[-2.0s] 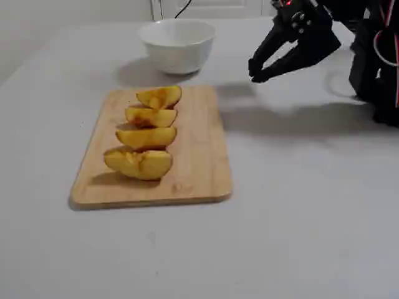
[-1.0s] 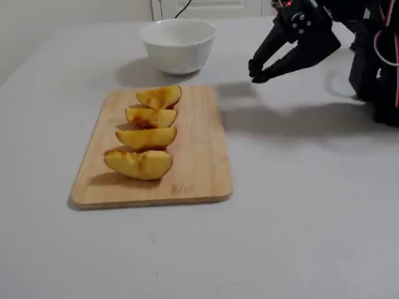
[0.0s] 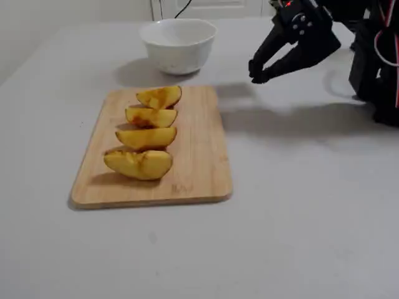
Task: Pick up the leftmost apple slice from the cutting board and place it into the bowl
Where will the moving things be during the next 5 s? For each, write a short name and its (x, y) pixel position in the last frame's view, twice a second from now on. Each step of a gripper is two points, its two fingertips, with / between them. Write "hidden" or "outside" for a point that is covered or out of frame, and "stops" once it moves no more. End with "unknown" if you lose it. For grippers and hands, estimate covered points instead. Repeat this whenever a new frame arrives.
apple slice: (138, 164) (138, 164) (138, 164) (137, 164) (133, 162) (127, 143) (127, 60) (141, 36) (157, 29) (170, 25) (168, 37)
black robot gripper: (251, 76)/(253, 82) (244, 75)/(249, 78) (207, 94)/(218, 86) (160, 149)/(176, 131) (143, 170)/(157, 154) (126, 154)/(147, 144) (118, 63)/(135, 66) (131, 35)/(146, 41) (149, 26)/(162, 32) (163, 19)/(175, 26) outside

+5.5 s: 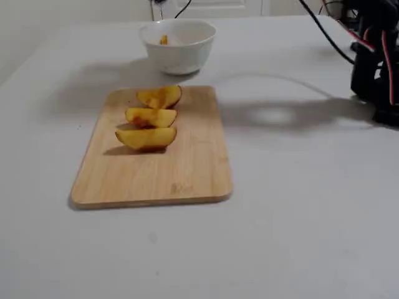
black robot gripper: outside outside outside outside outside (276, 47)/(279, 53) (275, 78)/(279, 83) (274, 93)/(279, 98) stops

